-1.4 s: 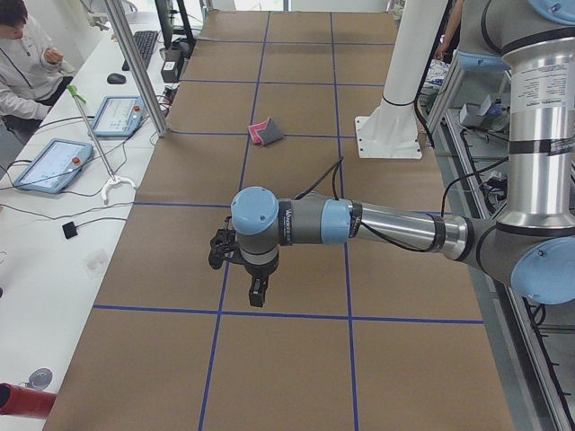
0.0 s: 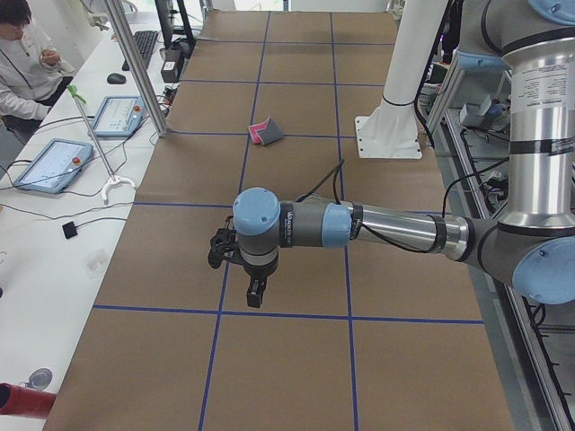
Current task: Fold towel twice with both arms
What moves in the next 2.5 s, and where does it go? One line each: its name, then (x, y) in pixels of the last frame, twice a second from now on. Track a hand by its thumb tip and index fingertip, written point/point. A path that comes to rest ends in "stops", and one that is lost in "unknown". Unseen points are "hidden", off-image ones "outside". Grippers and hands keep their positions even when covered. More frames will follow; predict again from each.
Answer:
seated person's hand: (47, 56)/(42, 59) (52, 64)/(51, 68) (58, 72)/(59, 78) (60, 76)/(62, 82) (47, 57)/(45, 62) (40, 48)/(36, 52)

